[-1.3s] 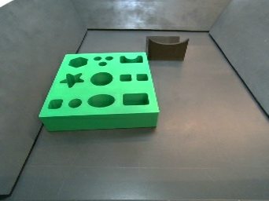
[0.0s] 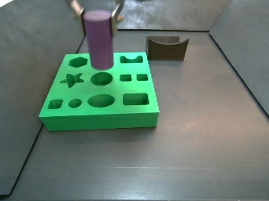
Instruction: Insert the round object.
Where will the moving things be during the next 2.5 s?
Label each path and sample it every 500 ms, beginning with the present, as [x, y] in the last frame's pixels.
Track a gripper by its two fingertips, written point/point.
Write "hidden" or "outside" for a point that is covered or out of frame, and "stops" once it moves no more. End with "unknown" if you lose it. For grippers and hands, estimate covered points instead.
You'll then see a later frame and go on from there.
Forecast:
purple cylinder: [100, 40] [98, 55] [99, 63] [96, 70] [94, 76] [102, 84]
green block with shaped holes: [102, 91] [102, 91] [102, 91] [97, 91] [96, 97] [102, 103]
robot gripper: [84, 34]/[113, 37] [84, 50]/[111, 53] [86, 58]/[112, 61] [83, 67]/[108, 69] [79, 73]/[106, 76] [87, 83]/[113, 85]

